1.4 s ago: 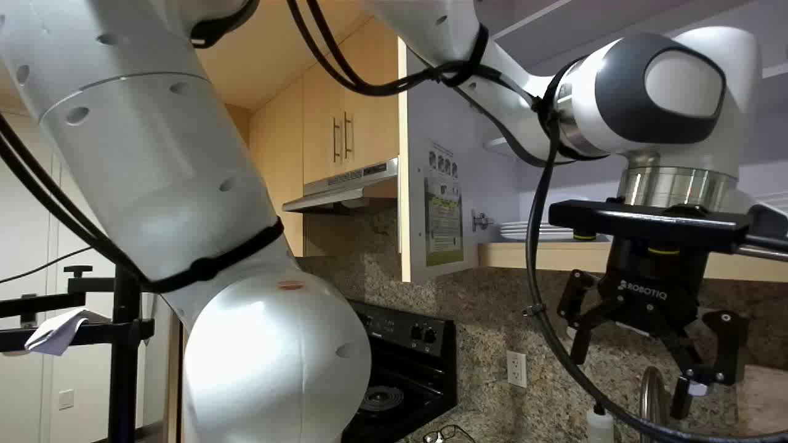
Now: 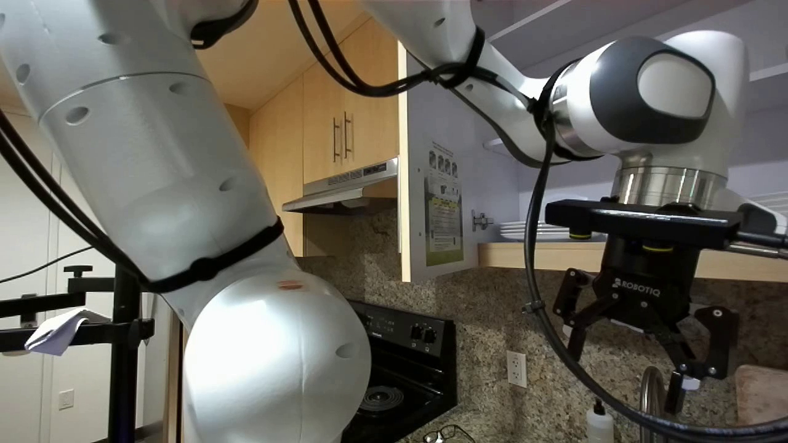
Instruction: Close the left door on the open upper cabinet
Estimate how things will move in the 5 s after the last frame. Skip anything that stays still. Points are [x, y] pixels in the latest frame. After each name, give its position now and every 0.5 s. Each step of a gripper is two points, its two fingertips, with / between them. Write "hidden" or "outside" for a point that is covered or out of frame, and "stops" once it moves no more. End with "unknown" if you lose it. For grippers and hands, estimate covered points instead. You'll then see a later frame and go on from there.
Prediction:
gripper: [669, 411]/[577, 365] [659, 371]/[567, 341] [645, 281]/[547, 281] [596, 190]/[515, 208] [549, 148]/[482, 173] [516, 110]/[462, 147] [489, 96]/[445, 135] [454, 96]/[412, 128] [436, 94]/[398, 124] [424, 100]/[388, 128] [423, 88]/[389, 115]

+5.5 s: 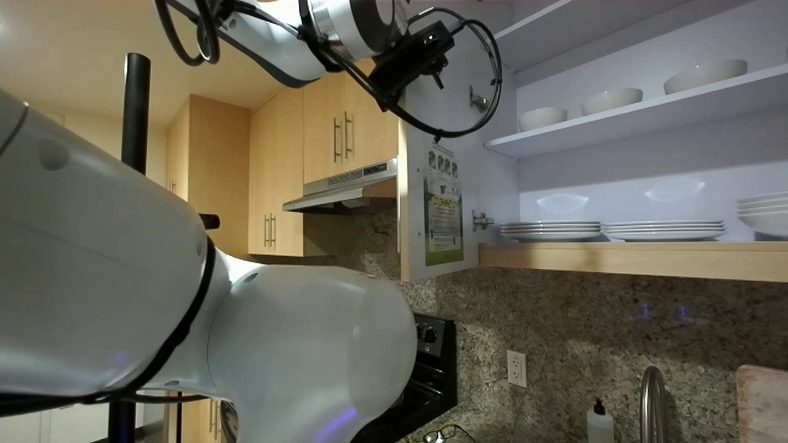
wooden cabinet door with metal handle: [437, 133] [450, 133] [474, 133] [502, 133] [516, 133] [521, 133] [523, 133] [523, 133] [523, 133] [526, 133] [533, 133]
gripper: [439, 88]/[404, 113] [466, 69]/[429, 97] [504, 54]/[465, 84] [558, 68]/[512, 95] [593, 106]/[546, 125] [575, 120]/[530, 135] [540, 131]/[500, 146] [513, 130]/[477, 147] [523, 120]/[489, 143] [542, 108]/[508, 134] [560, 101]/[525, 125]

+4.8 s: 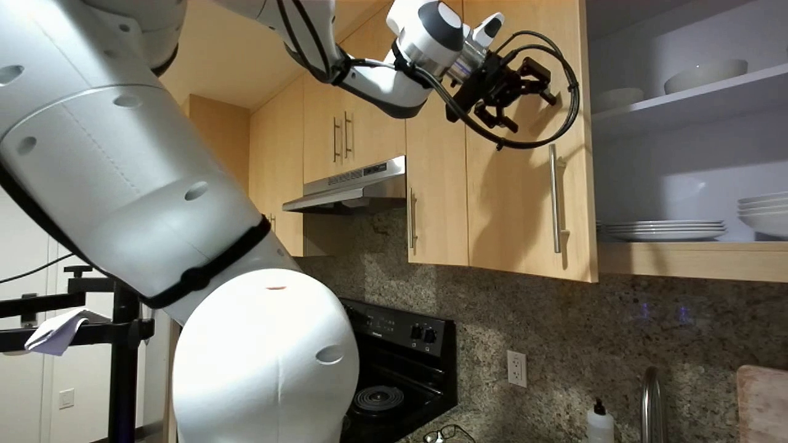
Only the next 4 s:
wooden cabinet door with metal handle: [529, 133] [539, 133] [544, 133] [548, 133] stops
gripper: [553, 103]/[518, 128] [571, 102]/[534, 125] [583, 113]/[543, 133] [581, 133]/[541, 149] [563, 126]/[524, 143] [553, 134]/[510, 150] [556, 207]/[507, 212] [542, 264]/[493, 257] [529, 275]/[482, 264]

